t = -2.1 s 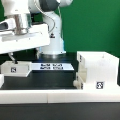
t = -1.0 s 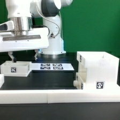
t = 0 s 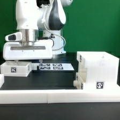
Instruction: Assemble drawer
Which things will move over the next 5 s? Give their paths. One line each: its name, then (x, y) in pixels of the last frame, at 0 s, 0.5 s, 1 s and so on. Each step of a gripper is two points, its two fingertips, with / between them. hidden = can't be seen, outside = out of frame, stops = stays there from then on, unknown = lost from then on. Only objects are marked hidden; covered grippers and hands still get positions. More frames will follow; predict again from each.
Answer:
small white drawer with knob: (16, 69) (16, 69) (18, 69) (26, 68) (35, 66) (45, 64) (51, 64) (55, 66) (61, 67) (64, 67) (66, 68)
gripper: (21, 71)/(36, 70) (22, 71)/(34, 71) (30, 71)/(31, 71) (36, 71)/(37, 70) (45, 66)/(46, 66) (60, 63)/(61, 63) (60, 63)/(61, 63) (60, 66)/(61, 65) (59, 66)/(59, 66) (59, 67)/(59, 67) (59, 68)/(59, 67)

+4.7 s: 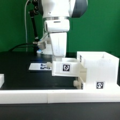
small white drawer with knob: (66, 67) (66, 68) (66, 69) (67, 70) (69, 71) (70, 71) (71, 71) (73, 71) (75, 71) stops
gripper: (59, 67)/(59, 67) (59, 68)/(59, 68) (59, 68)/(59, 68) (60, 68)/(60, 68) (61, 69)/(61, 69) (62, 70)/(61, 69) (63, 70)/(62, 70) (67, 70)/(67, 69) (67, 70)/(67, 70) (67, 72)/(66, 68) (68, 67)/(65, 62)

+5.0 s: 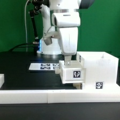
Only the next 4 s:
small white drawer with knob: (75, 72) (75, 72) (75, 72) (75, 72) (77, 71) (80, 71) (85, 71) (90, 71) (95, 71)
gripper: (68, 67)/(65, 62) (61, 57)/(58, 53) (53, 66)/(50, 59) (47, 76)/(46, 68) (61, 77)/(60, 69) (63, 77)/(62, 69) (71, 77)/(67, 69) (74, 77)/(70, 69) (77, 76)/(73, 69)

